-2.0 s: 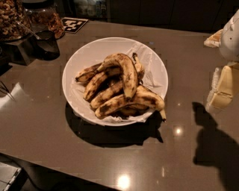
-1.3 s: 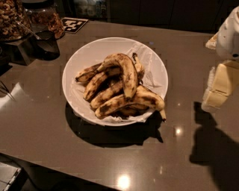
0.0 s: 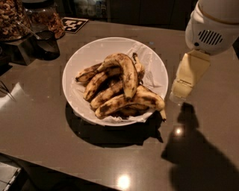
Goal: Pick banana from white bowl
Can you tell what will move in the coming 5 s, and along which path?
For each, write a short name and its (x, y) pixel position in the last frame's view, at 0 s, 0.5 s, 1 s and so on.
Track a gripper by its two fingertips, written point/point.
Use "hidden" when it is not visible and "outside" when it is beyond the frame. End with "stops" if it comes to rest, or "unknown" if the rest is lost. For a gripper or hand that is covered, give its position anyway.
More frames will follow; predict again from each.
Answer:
robot gripper: (175, 101)/(196, 40) (174, 98)/(198, 35) (168, 96)/(190, 33) (159, 95)/(180, 33) (150, 93)/(169, 32) (150, 91)/(171, 28) (146, 91)/(168, 25) (142, 90)/(165, 25) (131, 85)/(155, 24) (127, 84)/(150, 24) (126, 83)/(150, 25)

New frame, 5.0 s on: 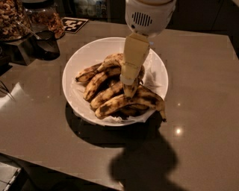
robot gripper: (126, 83)/(150, 25) (127, 82)/(152, 26) (126, 82)/(150, 26) (125, 85)/(149, 29) (125, 87)/(149, 31) (113, 87)/(142, 31) (105, 87)/(139, 33) (112, 83)/(136, 46) (118, 80)/(134, 56) (121, 78)/(132, 61) (121, 76)/(128, 61)

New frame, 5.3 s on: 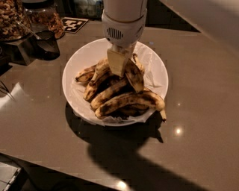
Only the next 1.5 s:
curved brown-spotted banana: (120, 68) (120, 64) (122, 62) (123, 62)
robot gripper: (120, 75)/(126, 60) (119, 72)/(124, 57) (119, 70)/(124, 55) (120, 70)/(124, 54)

